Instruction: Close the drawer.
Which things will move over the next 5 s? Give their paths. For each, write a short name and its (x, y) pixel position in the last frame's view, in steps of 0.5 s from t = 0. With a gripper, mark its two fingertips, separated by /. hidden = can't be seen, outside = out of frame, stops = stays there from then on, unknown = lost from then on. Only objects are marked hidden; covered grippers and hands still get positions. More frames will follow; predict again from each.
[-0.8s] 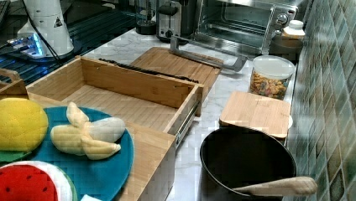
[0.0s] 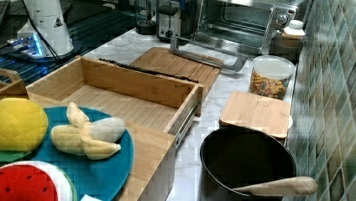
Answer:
wooden drawer with black handle: (120, 100) (120, 100) (120, 100) (120, 100) (120, 100) (112, 108) (104, 115) (96, 124) (85, 135) (74, 146) (68, 153)
black robot gripper: outside outside (176, 56)/(179, 56) (166, 69)/(170, 71) (159, 76)/(163, 77) (151, 81)/(155, 82) (143, 86)/(148, 87) (134, 92)/(139, 93) (122, 101)/(127, 102) (109, 110)/(114, 111) (101, 115)/(107, 117)

